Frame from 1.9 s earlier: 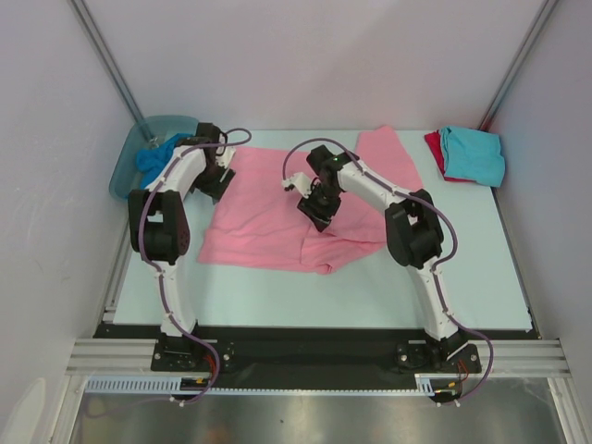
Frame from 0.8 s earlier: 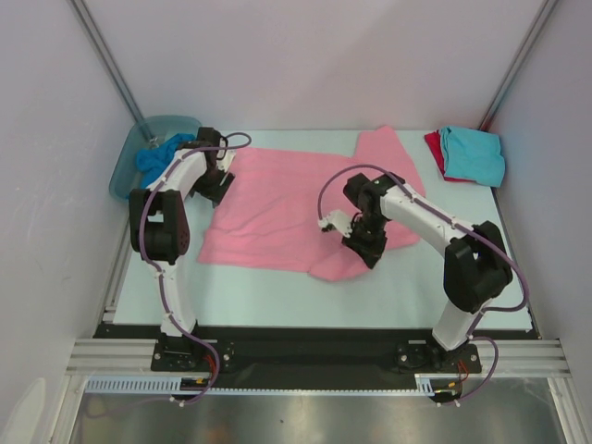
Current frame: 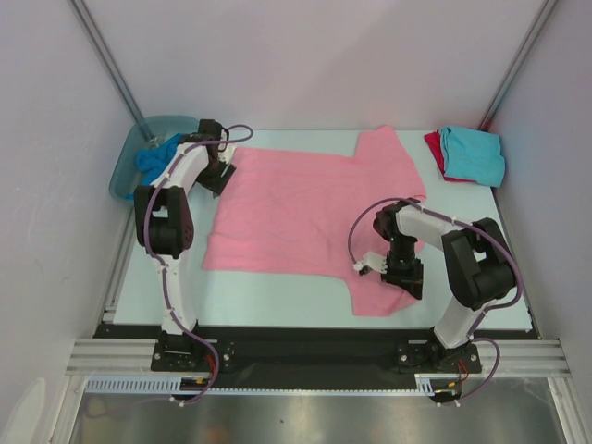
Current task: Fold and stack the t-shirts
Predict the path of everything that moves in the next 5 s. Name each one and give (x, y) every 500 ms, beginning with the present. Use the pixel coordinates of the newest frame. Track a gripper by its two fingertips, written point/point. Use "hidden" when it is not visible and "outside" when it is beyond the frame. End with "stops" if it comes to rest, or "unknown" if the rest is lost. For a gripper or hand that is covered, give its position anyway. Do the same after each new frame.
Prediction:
robot's left gripper: (194, 186)/(215, 196) (195, 184)/(215, 194) (197, 179)/(216, 190) (227, 179)/(227, 179) (234, 180)/(234, 180) (252, 180)/(252, 180) (250, 180)/(250, 180) (241, 173)/(241, 173) (237, 172)/(237, 172) (230, 170)/(230, 170) (217, 171)/(217, 171)
robot's right gripper: (418, 298)/(418, 298) (414, 315)/(414, 306) (379, 232)/(382, 221) (400, 184)/(400, 184) (404, 180)/(404, 180) (404, 181)/(404, 181) (402, 180)/(402, 180) (403, 178)/(403, 178) (408, 163)/(408, 163) (407, 157)/(407, 157) (401, 153)/(406, 147)

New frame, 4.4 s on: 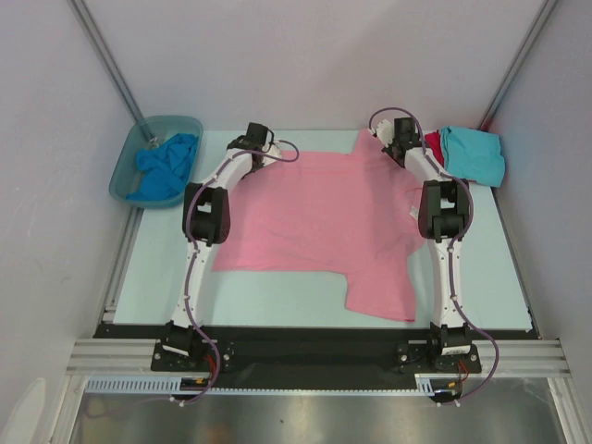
robot's left gripper: (233, 171)/(233, 171) (218, 170)/(218, 170) (214, 167)/(219, 174) (227, 164)/(227, 164) (241, 215)/(241, 215) (242, 212)/(242, 212) (242, 217)/(242, 217) (243, 215)/(243, 215) (244, 210)/(244, 210) stops
robot's right gripper: (407, 158)/(407, 158) (404, 152)/(404, 151) (364, 147)/(382, 128) (413, 231)/(413, 231) (419, 233)/(419, 233) (411, 247)/(419, 243) (411, 243)/(412, 242) (420, 246)/(421, 246) (414, 244)/(414, 244) (395, 242)/(395, 242) (406, 252)/(406, 252)

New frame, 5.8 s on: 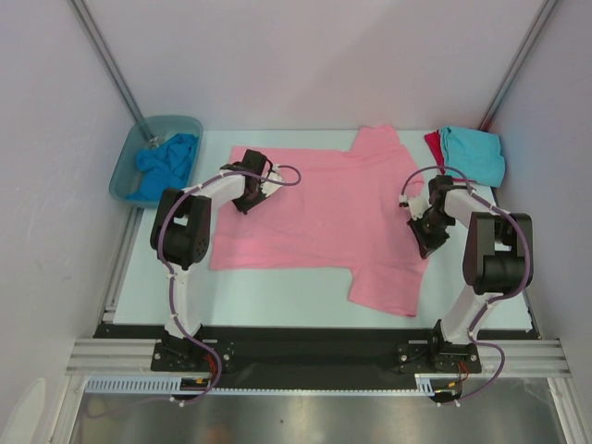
robot's left gripper: (241, 209)/(241, 209) (240, 209)/(240, 209) (238, 206)/(238, 206) (237, 206)/(237, 206) (237, 206)/(237, 206) (234, 203)/(235, 204) (226, 210)/(228, 218) (226, 245)/(226, 253) (226, 255)/(225, 265) (226, 263)/(225, 272) (226, 268)/(225, 273)
robot's right gripper: (423, 256)/(423, 256) (418, 223)/(421, 221) (408, 277)/(408, 277) (407, 298)/(407, 298) (407, 306)/(407, 306) (405, 301)/(411, 291) (400, 273)/(412, 247) (406, 298)/(405, 271) (406, 309)/(403, 282) (406, 322)/(400, 296) (407, 326)/(401, 301)

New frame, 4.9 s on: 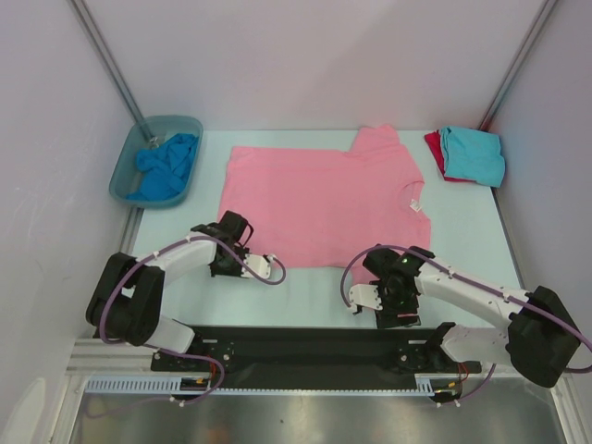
pink t-shirt: (327, 216) (327, 216) (327, 216) (327, 216) (327, 216) (327, 216) (327, 212) (327, 208) (327, 203) (326, 197) (326, 193)
robot's left gripper: (226, 268)/(225, 273) (223, 267)/(221, 275) (216, 267)/(216, 271) (215, 268)/(215, 268) (215, 268)/(215, 268) (215, 268)/(215, 268) (217, 264)/(217, 264) (212, 259)/(212, 259) (213, 249)/(213, 249) (215, 242)/(215, 242) (218, 224)/(218, 224)
robot's right gripper: (407, 326)/(401, 301) (407, 324)/(402, 300) (407, 323)/(401, 298) (408, 324)/(402, 299) (412, 325)/(408, 307) (412, 314)/(412, 313) (414, 289)/(414, 289) (431, 269)/(431, 269) (433, 249)/(433, 249) (433, 234)/(433, 234) (431, 224)/(431, 224)

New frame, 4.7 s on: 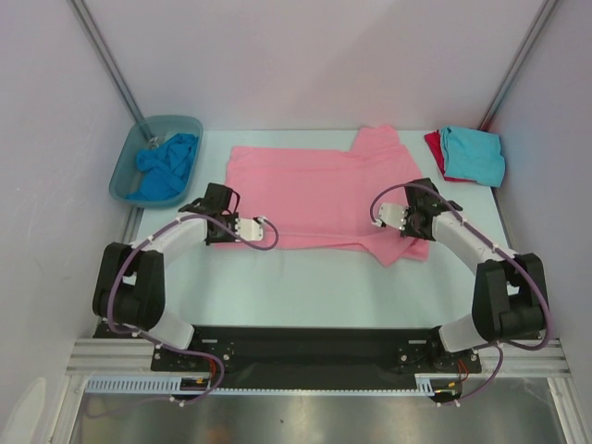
robot's left gripper: (217, 234)/(217, 234) (219, 219)/(219, 219) (221, 210)/(221, 210) (224, 200)/(224, 200) (225, 197)/(225, 197) (225, 199)/(225, 199) (226, 196)/(226, 196) (226, 196)/(226, 196) (226, 197)/(226, 197) (226, 197)/(226, 197) (221, 185)/(222, 201)
robot's right gripper: (432, 229)/(432, 229) (431, 216)/(431, 216) (430, 208)/(430, 208) (428, 200)/(428, 200) (428, 198)/(428, 198) (427, 198)/(427, 198) (425, 198)/(425, 198) (428, 195)/(428, 195) (433, 197)/(433, 197) (433, 197)/(433, 197) (429, 208)/(434, 185)

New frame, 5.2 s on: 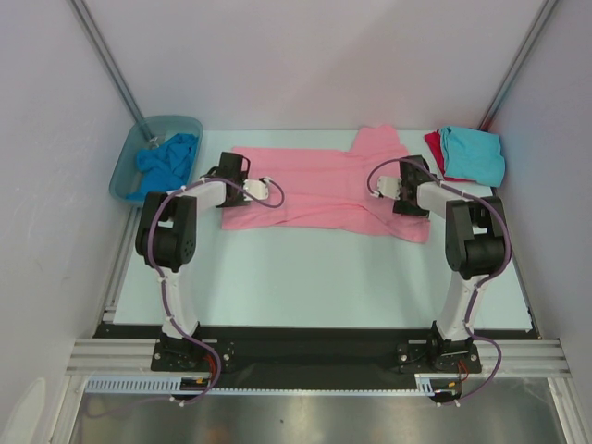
pink t-shirt: (327, 185) (327, 185) (327, 185) (327, 185) (327, 185) (329, 185) (331, 186) (333, 188) (337, 189) stops
robot's left gripper: (220, 183)/(221, 199) (219, 188)/(219, 205) (232, 218)/(232, 218) (235, 220)/(235, 220) (236, 220)/(236, 220) (235, 216)/(235, 216) (232, 215)/(232, 215) (225, 218)/(225, 218) (213, 223)/(213, 223) (212, 218)/(212, 218) (230, 197)/(230, 197)
robot's right gripper: (426, 208)/(431, 184) (421, 208)/(426, 189) (421, 222)/(422, 221) (422, 226)/(422, 225) (417, 236)/(417, 236) (421, 237)/(421, 237) (429, 235)/(429, 235) (434, 234)/(434, 234) (443, 237)/(443, 237) (436, 243)/(440, 232) (406, 216)/(411, 200)

